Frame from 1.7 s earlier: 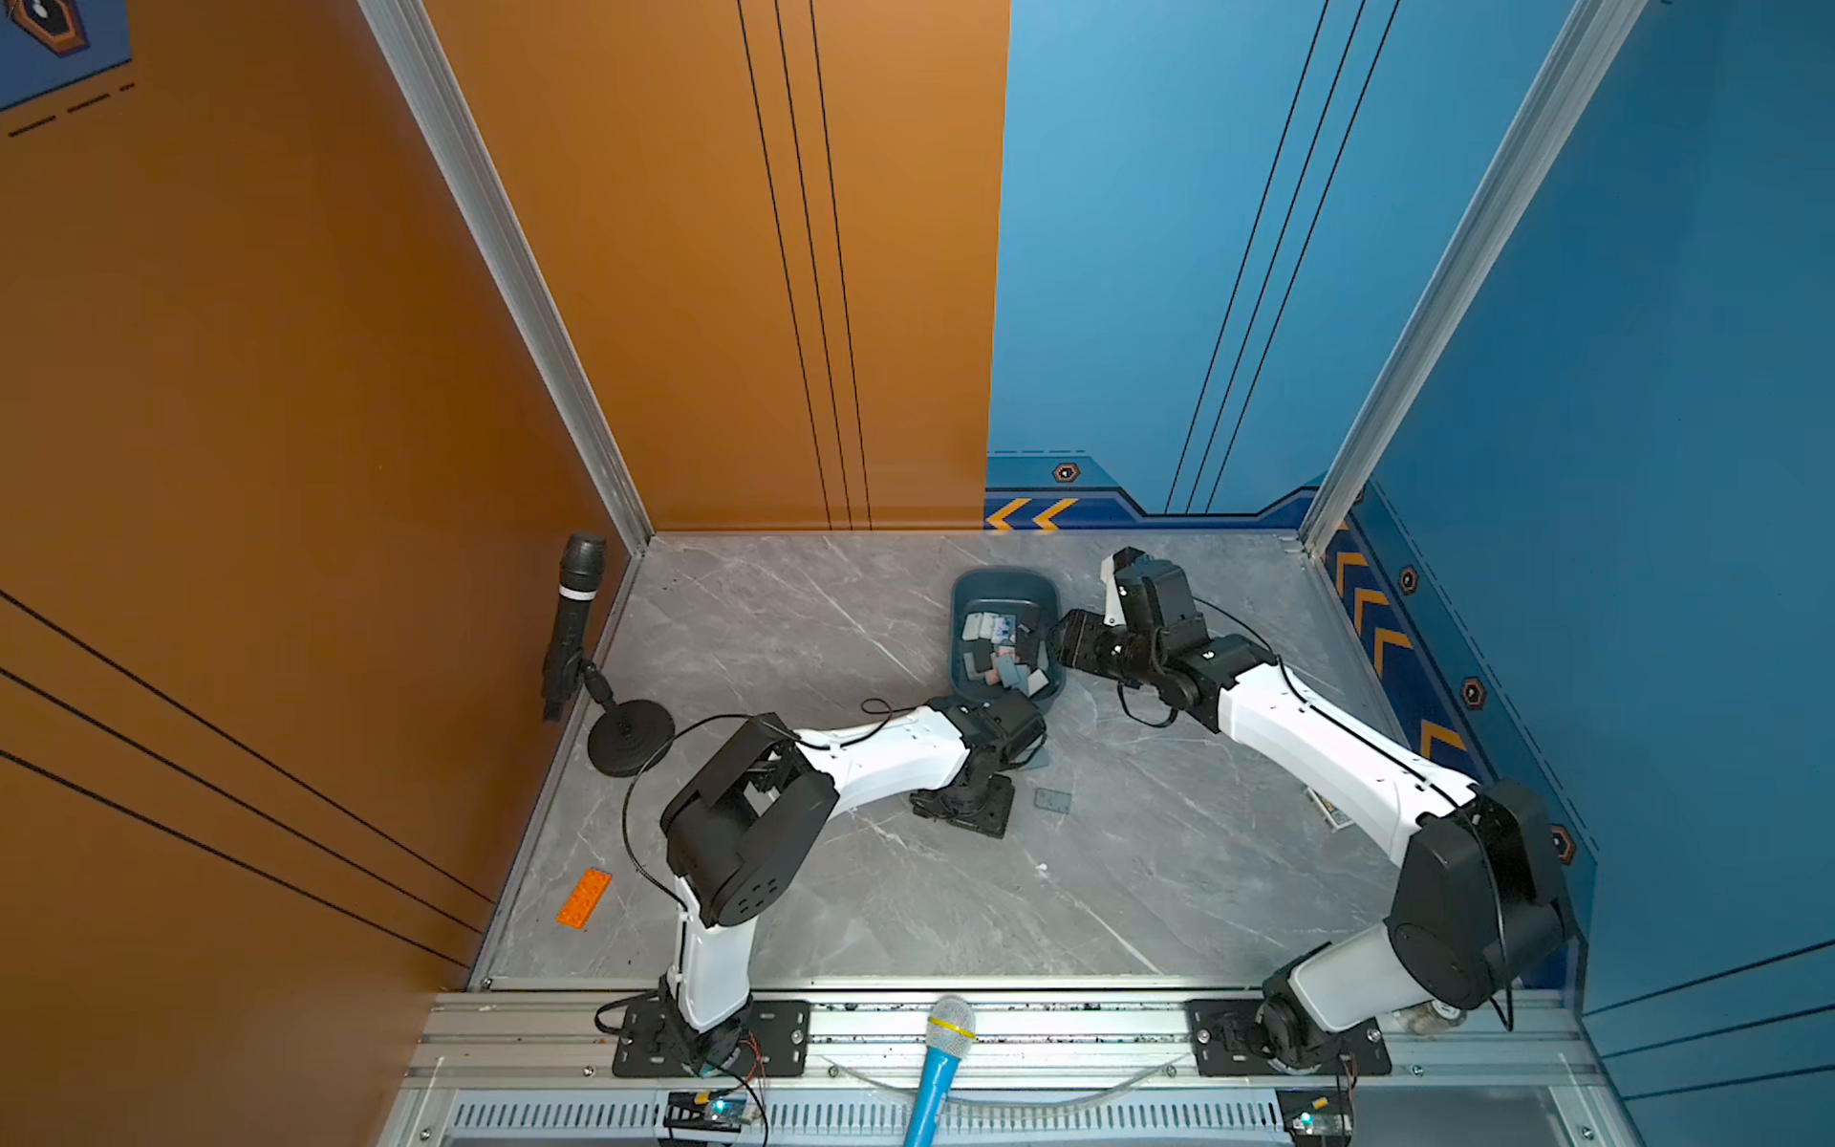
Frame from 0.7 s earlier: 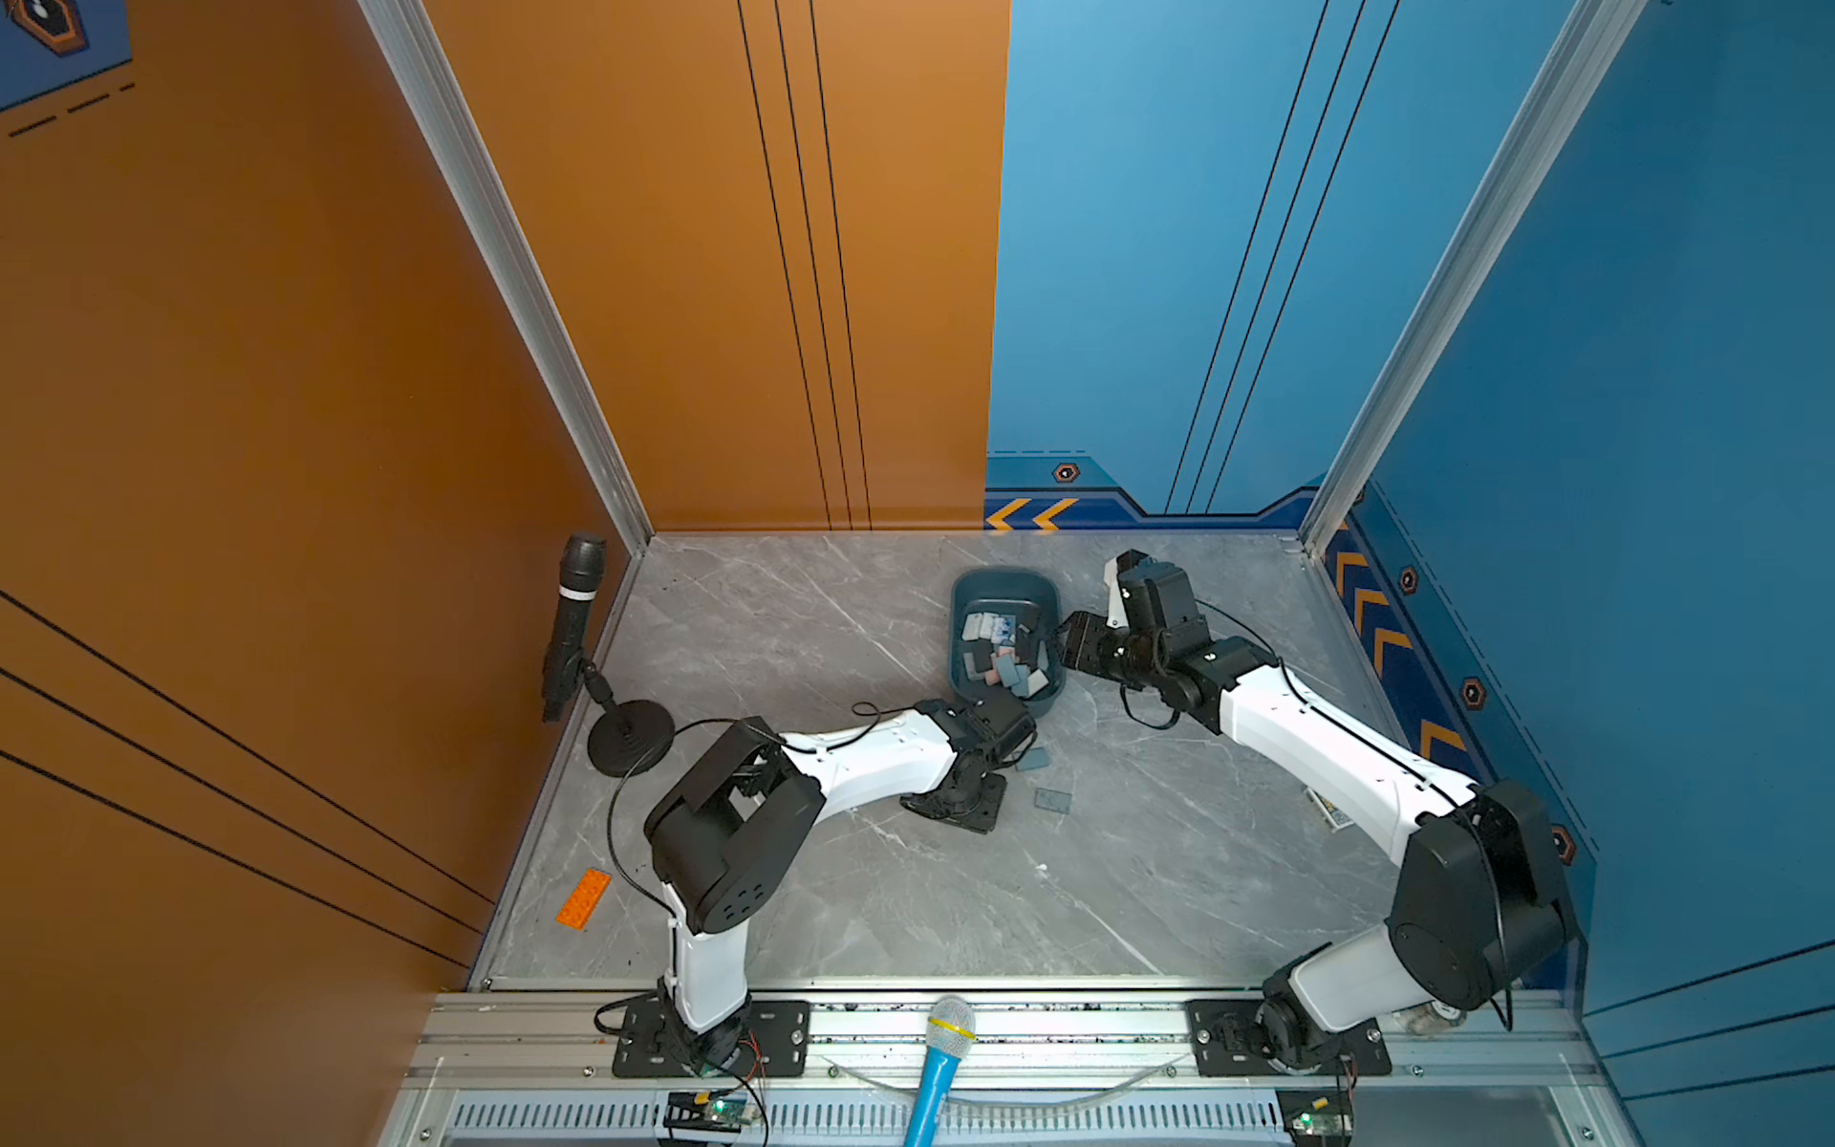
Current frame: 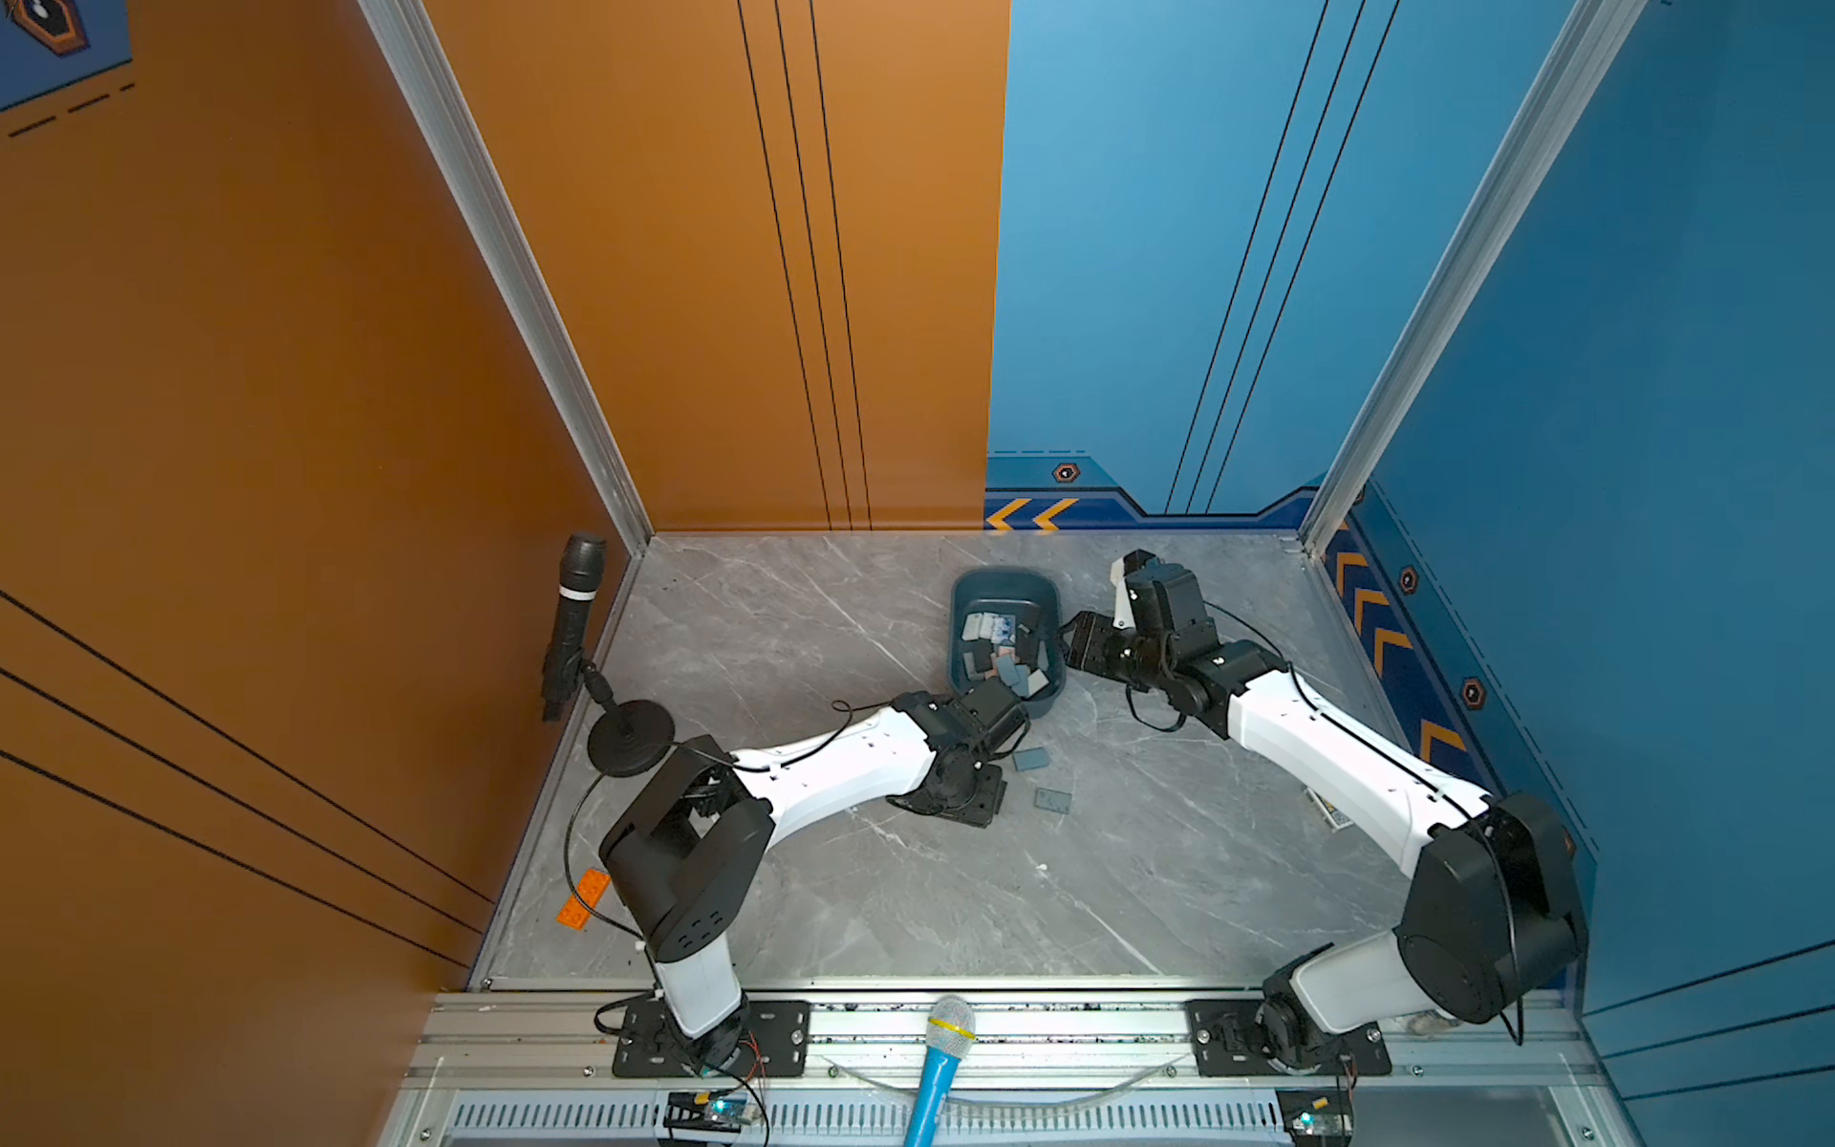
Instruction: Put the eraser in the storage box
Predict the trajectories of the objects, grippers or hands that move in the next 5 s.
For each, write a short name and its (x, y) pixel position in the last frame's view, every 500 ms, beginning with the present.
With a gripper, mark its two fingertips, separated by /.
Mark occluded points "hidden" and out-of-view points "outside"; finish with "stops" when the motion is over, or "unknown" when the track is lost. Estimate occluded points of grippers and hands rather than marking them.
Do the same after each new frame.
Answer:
robot's left gripper: (948, 804)/(979, 811) (962, 698)/(994, 699) (987, 629)/(1013, 628) (989, 603)/(1023, 599) (985, 595)/(1021, 592) (1009, 608)/(1045, 610) (990, 623)/(1028, 628) (924, 688)/(965, 695) (869, 701)/(910, 704) (855, 698)/(895, 697) (852, 698)/(893, 697)
robot's right gripper: (1058, 634)/(1093, 644) (1076, 634)/(1109, 645) (1105, 630)/(1138, 645) (1114, 627)/(1146, 642) (1115, 649)/(1150, 662) (1111, 747)/(1154, 755) (1073, 780)/(1122, 782) (1048, 804)/(1104, 796) (1040, 824)/(1097, 812) (1023, 796)/(1080, 787) (1006, 787)/(1049, 782)

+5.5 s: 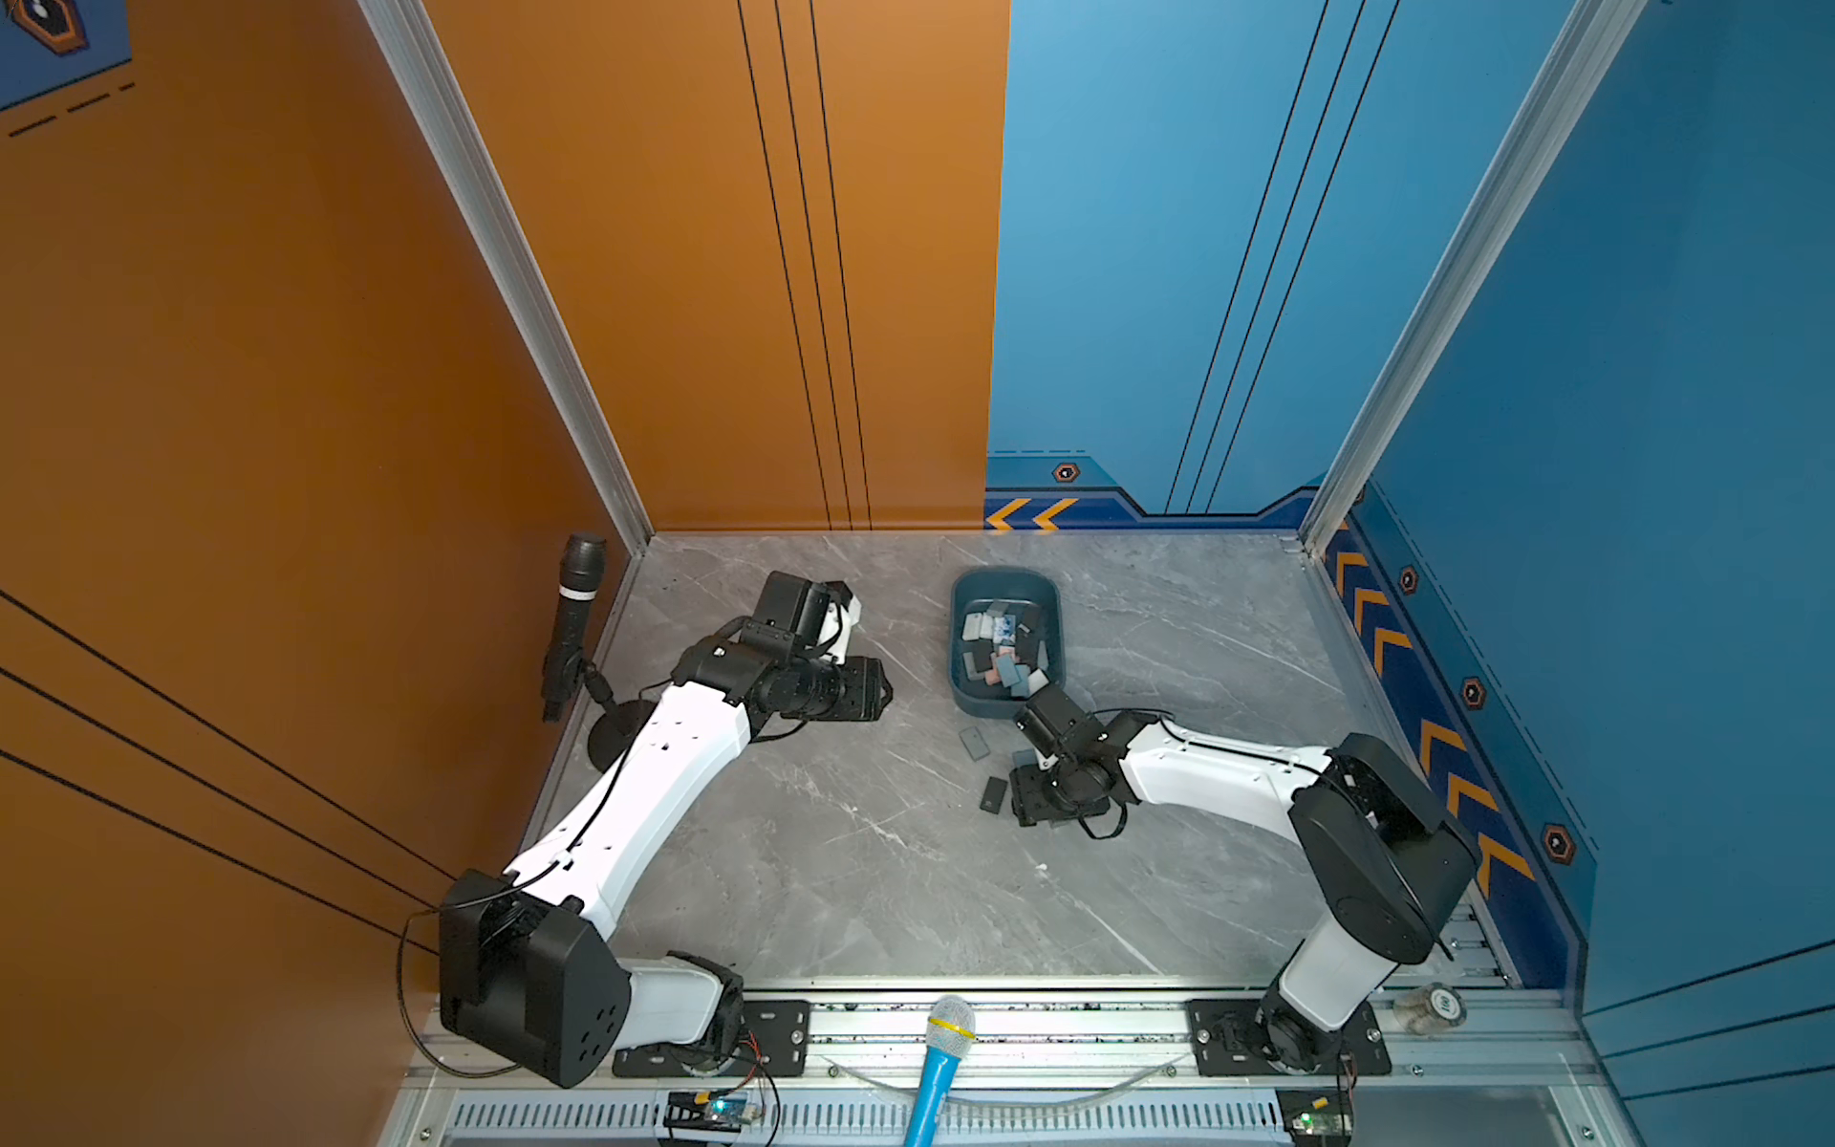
robot's left gripper: (851, 696)/(890, 695) (850, 697)/(890, 696) (848, 696)/(888, 695) (844, 696)/(884, 695) (843, 701)/(882, 699) (844, 704)/(883, 702) (844, 706)/(882, 703) (879, 718)/(917, 720) (957, 772)/(995, 788) (971, 789)/(1011, 809) (973, 796)/(1011, 817)
robot's right gripper: (1015, 810)/(1060, 804) (1036, 825)/(1066, 820) (1047, 821)/(1062, 818) (1038, 718)/(1053, 718) (1027, 638)/(1041, 639) (1017, 611)/(1033, 614) (1007, 604)/(1029, 609) (1015, 565)/(1043, 569) (1080, 628)/(1111, 633) (1132, 643)/(1163, 653) (1145, 650)/(1176, 662)

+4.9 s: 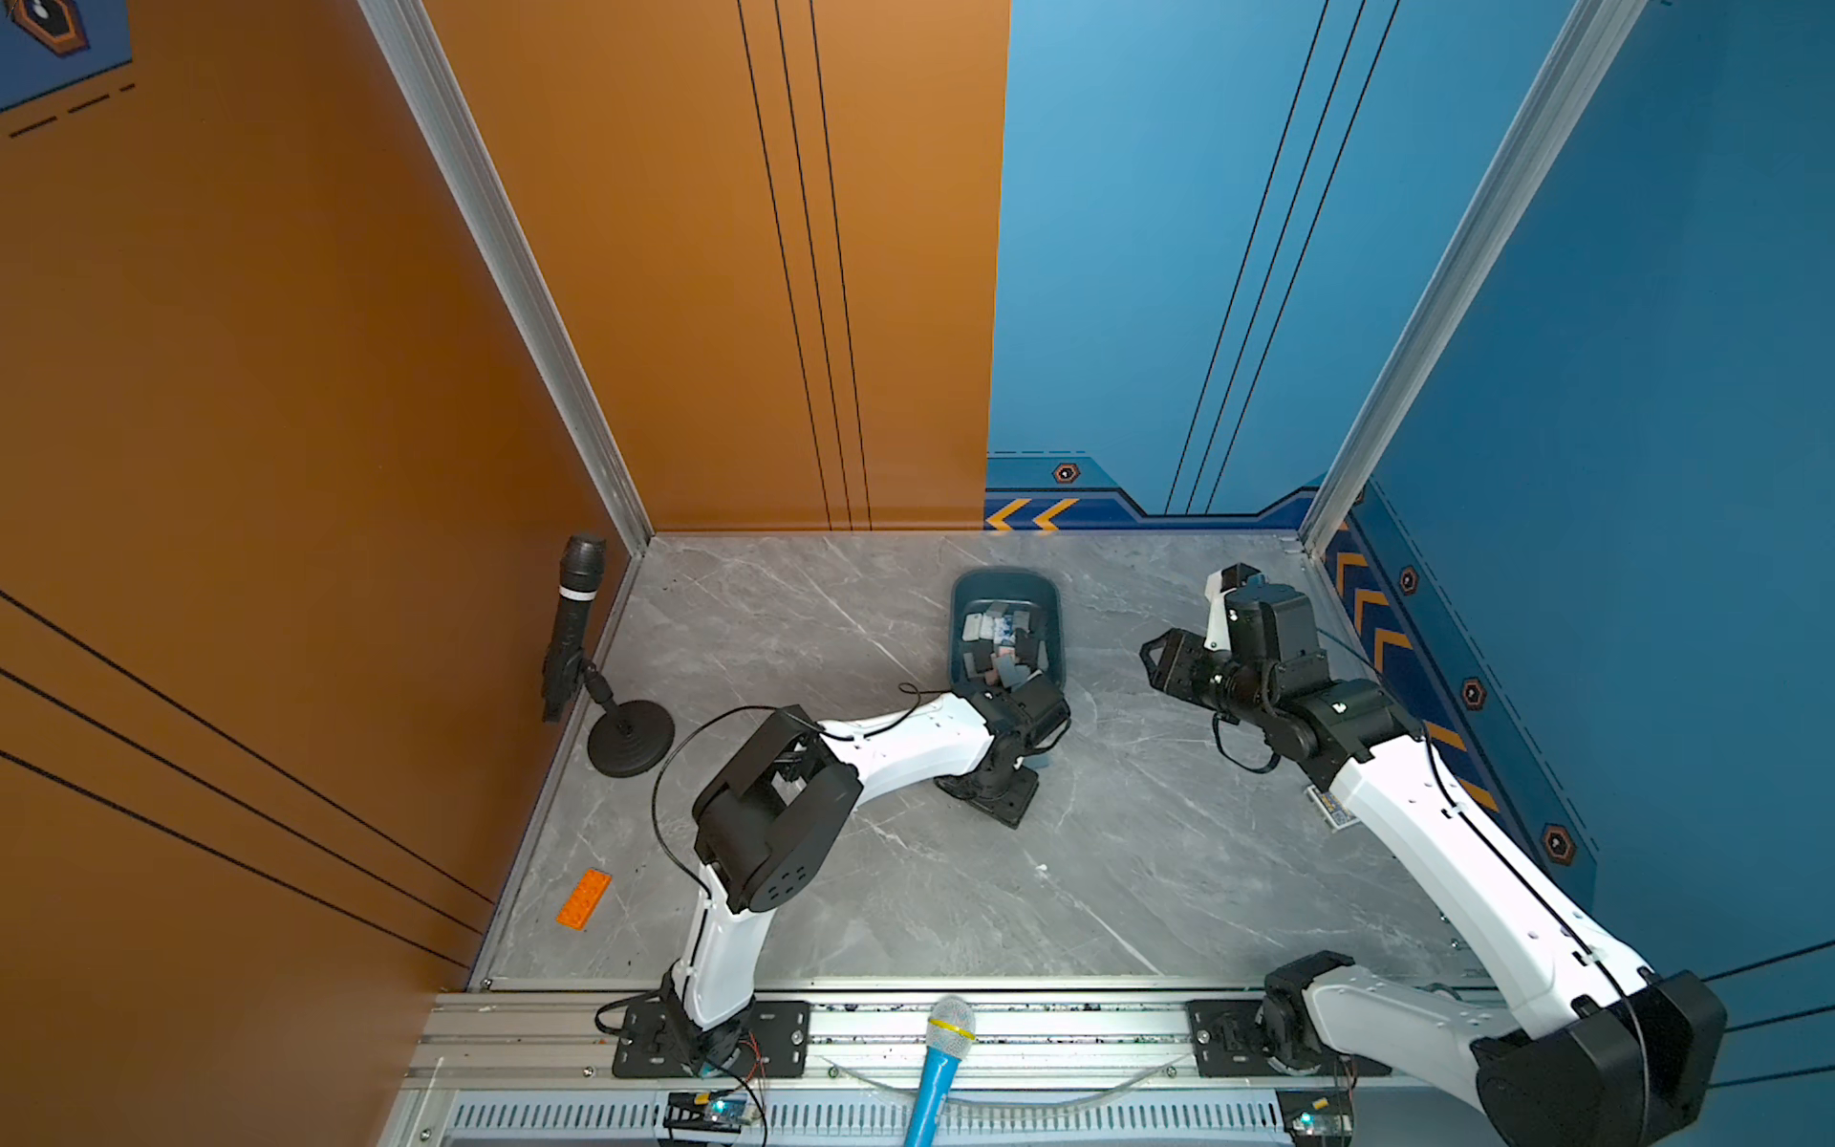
robot's left gripper: (973, 794)/(1012, 815) (981, 801)/(1007, 814) (988, 804)/(1001, 810) (993, 796)/(1006, 802) (1013, 717)/(1026, 721) (1003, 637)/(1015, 638) (983, 624)/(1002, 624) (974, 622)/(1007, 621) (946, 609)/(982, 611) (903, 667)/(941, 670) (893, 671)/(931, 673)
robot's right gripper: (1144, 650)/(1175, 661) (1146, 650)/(1177, 662) (1149, 657)/(1179, 668) (1150, 658)/(1180, 670) (1150, 660)/(1180, 672) (1155, 663)/(1184, 676) (1159, 672)/(1190, 684) (1148, 692)/(1179, 706) (1066, 745)/(1107, 755) (1025, 751)/(1067, 761) (1009, 755)/(1053, 760)

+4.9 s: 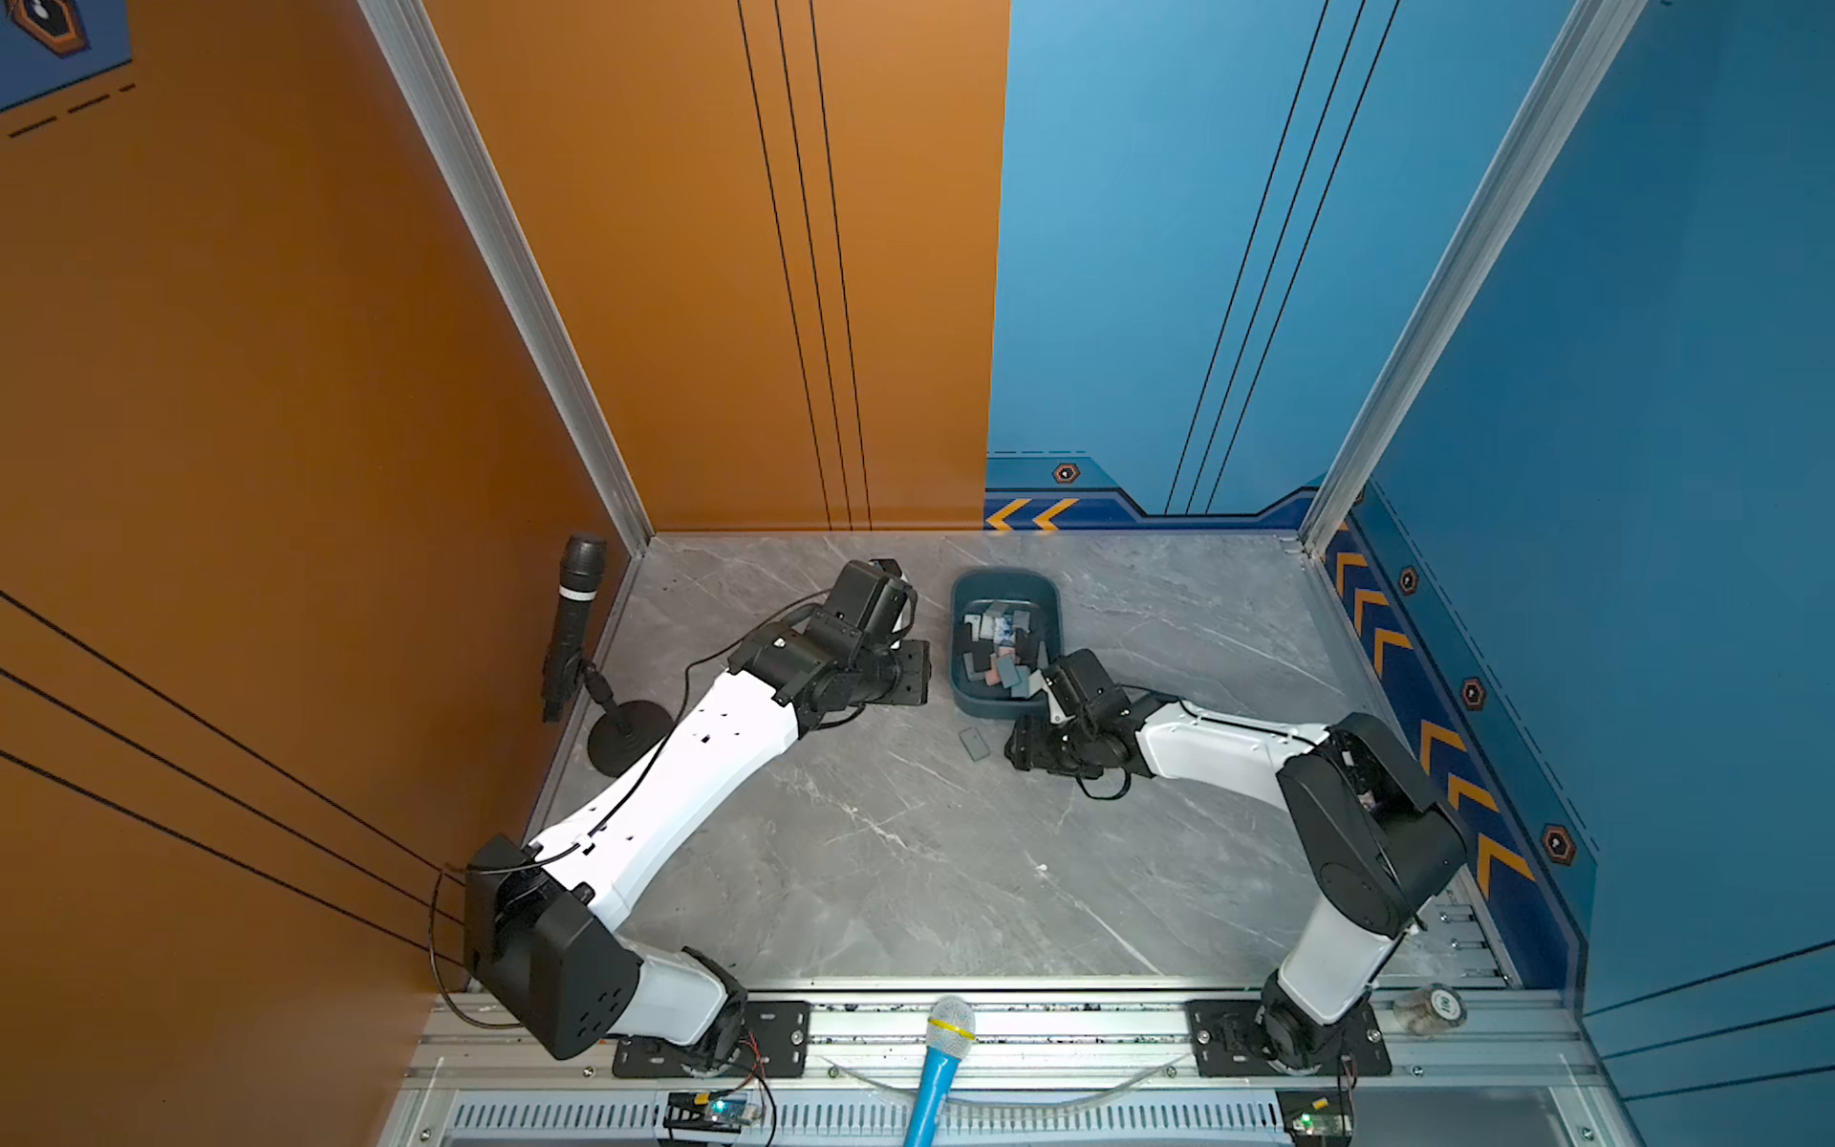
robot's left gripper: (893, 671)/(931, 673) (891, 679)/(929, 681) (884, 686)/(923, 688) (883, 688)/(921, 690) (880, 688)/(919, 689) (878, 699)/(916, 700) (871, 719)/(908, 718) (871, 742)/(908, 739) (885, 760)/(922, 758) (915, 760)/(957, 760) (953, 769)/(1002, 770)
robot's right gripper: (1008, 751)/(1051, 758) (1016, 763)/(1063, 763) (1012, 767)/(1054, 762) (1016, 767)/(1045, 762) (1021, 764)/(1051, 759) (1023, 724)/(1055, 721) (1023, 634)/(1053, 635) (1011, 622)/(1038, 625) (1002, 608)/(1033, 612) (1008, 601)/(1045, 607) (1077, 578)/(1121, 585)

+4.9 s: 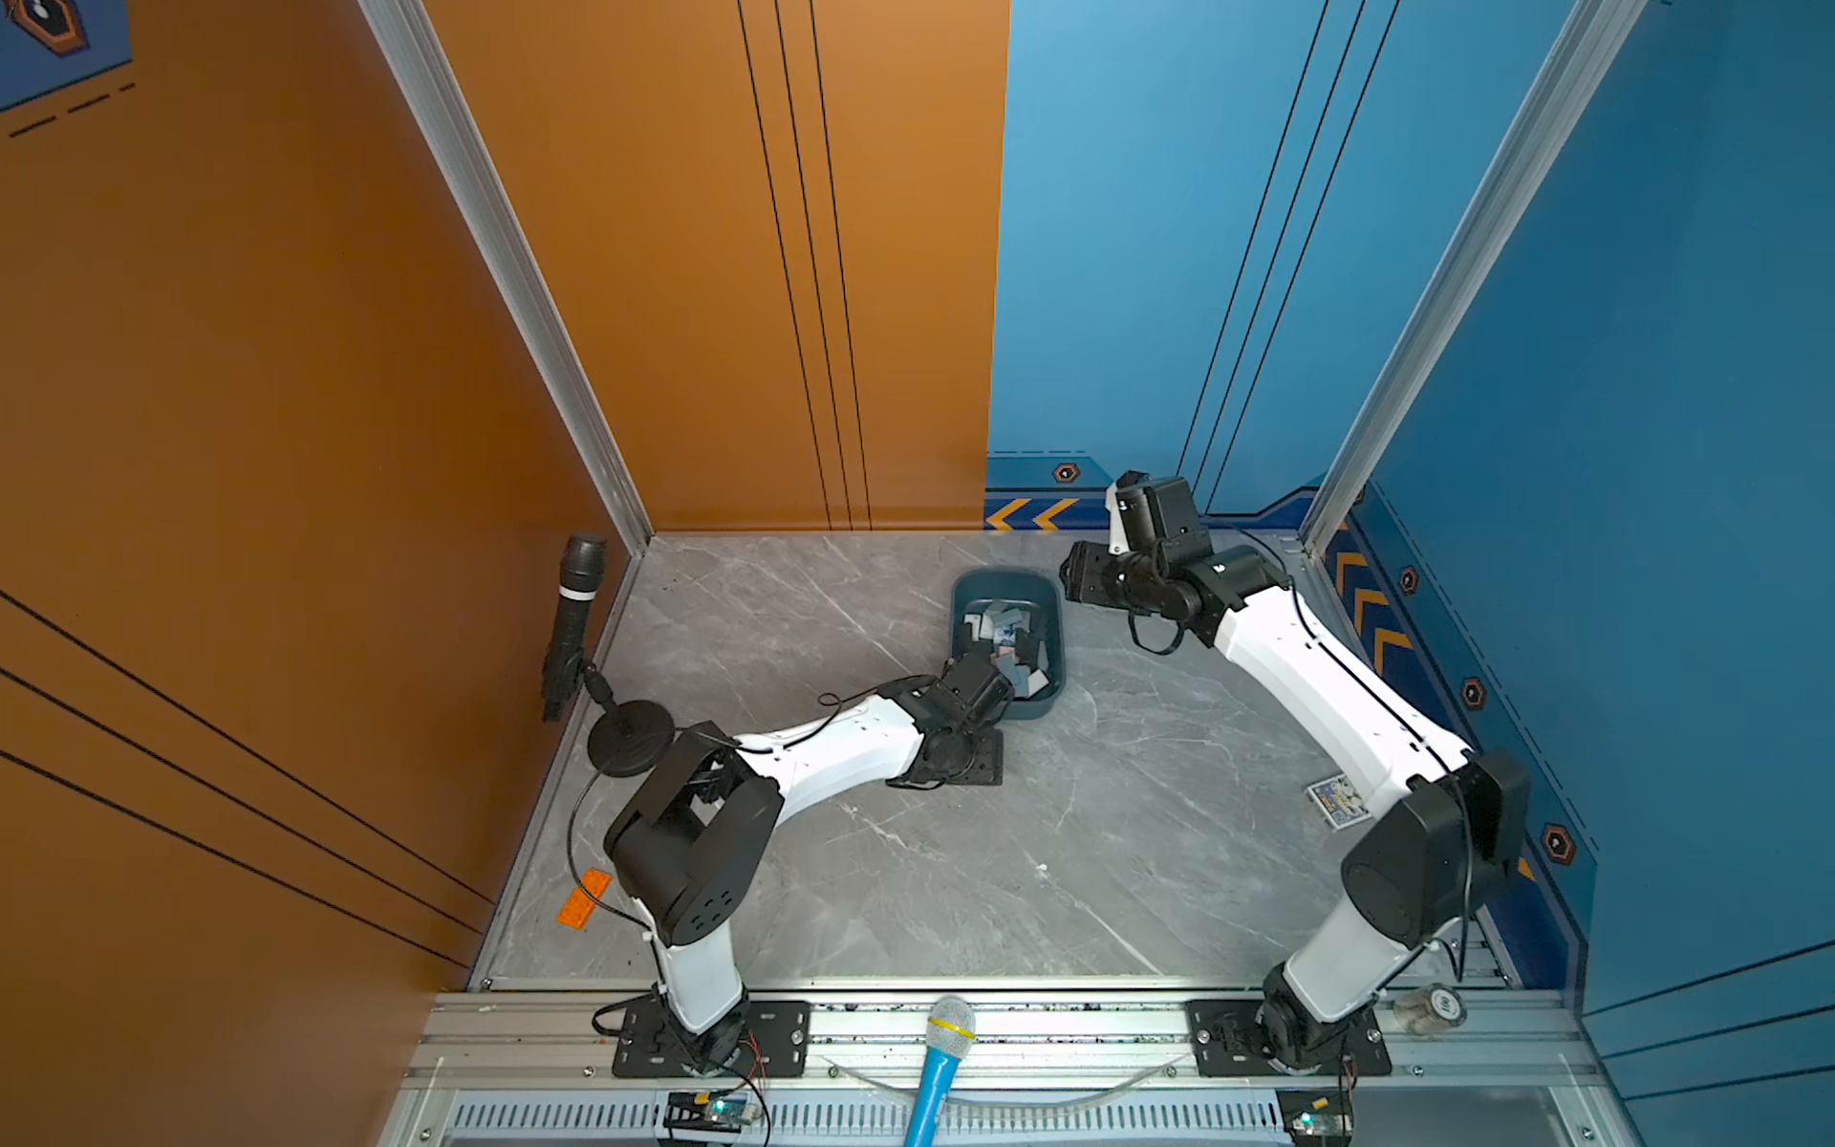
robot's left gripper: (947, 767)/(995, 768) (958, 769)/(1006, 765) (959, 755)/(1002, 750) (953, 750)/(983, 749) (953, 750)/(977, 750) (956, 750)/(973, 750) (953, 754)/(969, 754) (944, 764)/(960, 764) (946, 681)/(964, 679) (982, 627)/(998, 627) (983, 605)/(1000, 605)
robot's right gripper: (1064, 571)/(1107, 577) (1129, 586)/(1175, 594) (1149, 601)/(1196, 612) (1167, 608)/(1214, 622) (1168, 609)/(1215, 623) (1170, 611)/(1217, 625) (1170, 611)/(1216, 626) (1167, 612)/(1213, 628) (1142, 618)/(1185, 633) (1131, 636)/(1172, 650) (1138, 657)/(1181, 671)

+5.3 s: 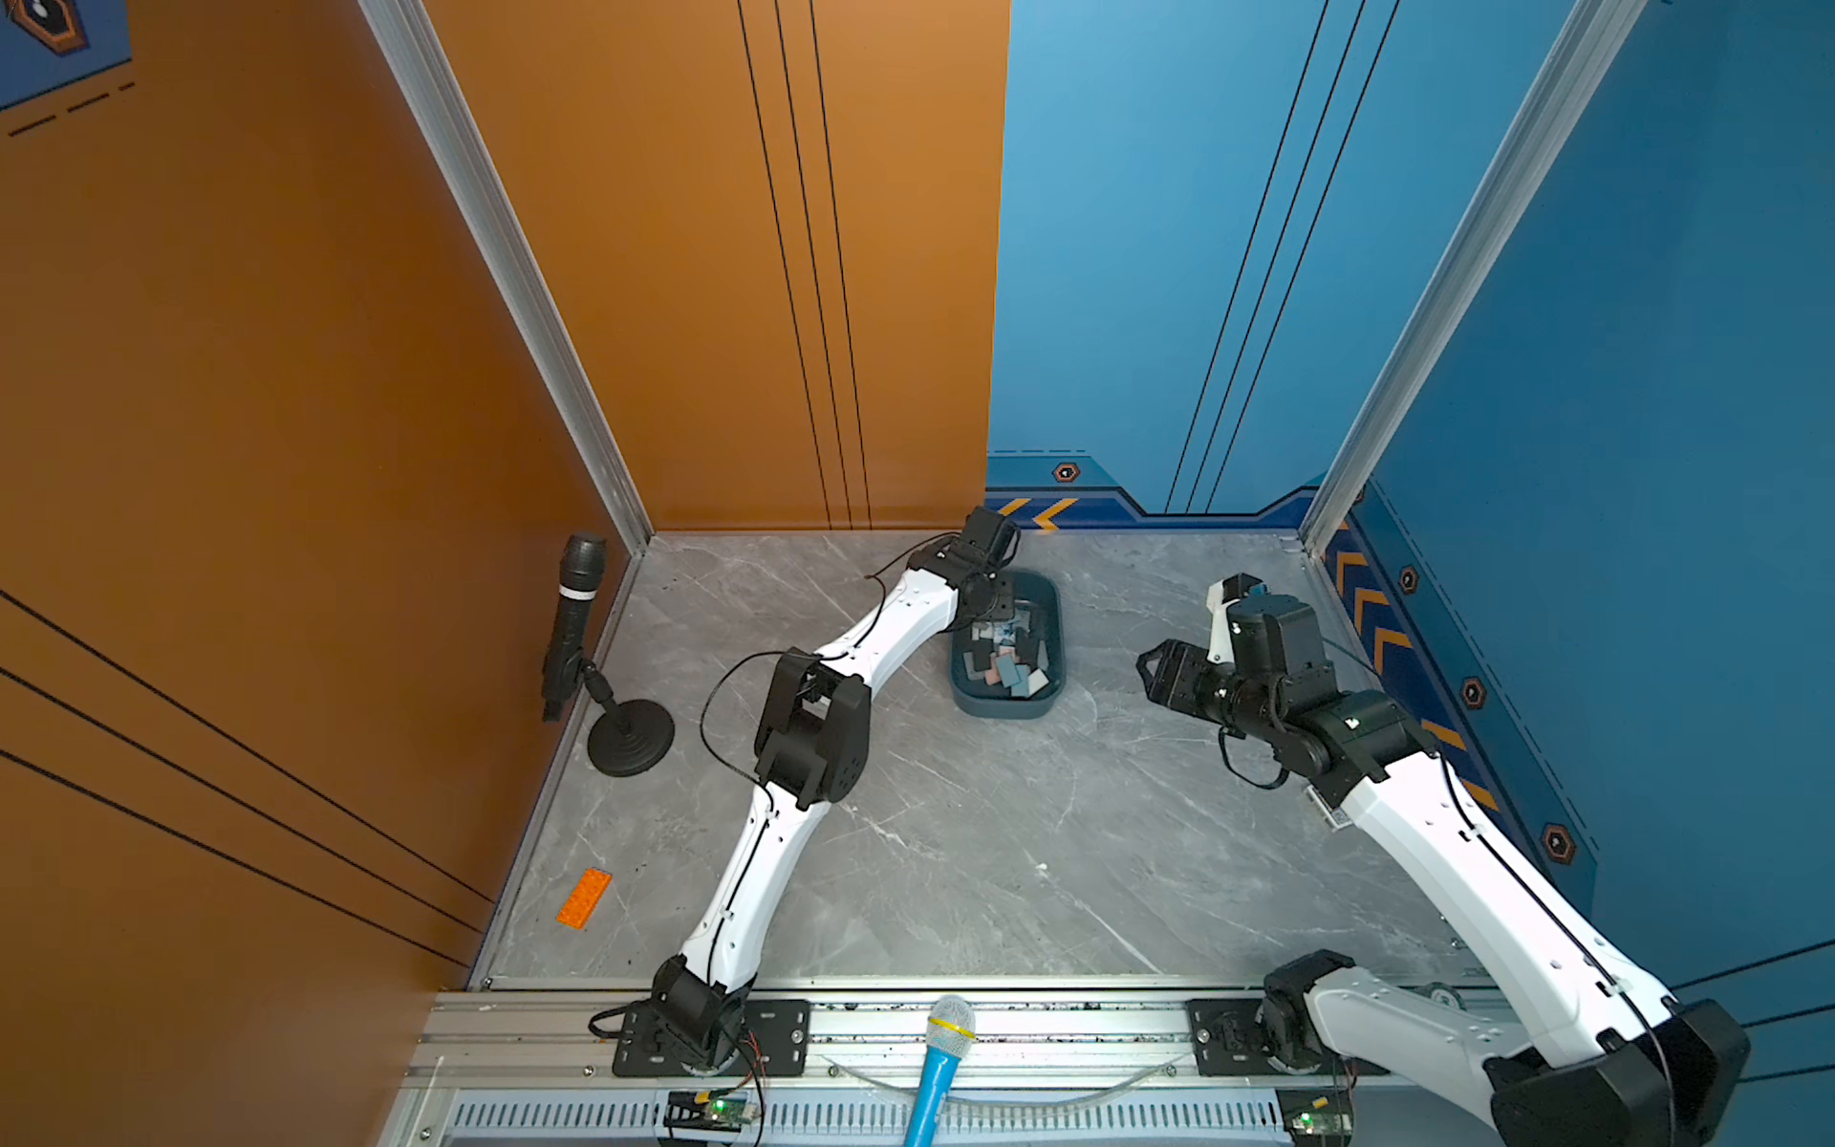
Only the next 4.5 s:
robot's left gripper: (979, 604)/(1002, 604) (959, 577)/(992, 579) (825, 607)/(901, 614) (712, 694)/(788, 690) (698, 702)/(768, 694) (717, 686)/(783, 681) stops
robot's right gripper: (1140, 663)/(1184, 676) (1186, 654)/(1252, 677) (1219, 691)/(1296, 706) (1207, 699)/(1278, 710) (1192, 690)/(1260, 699) stops

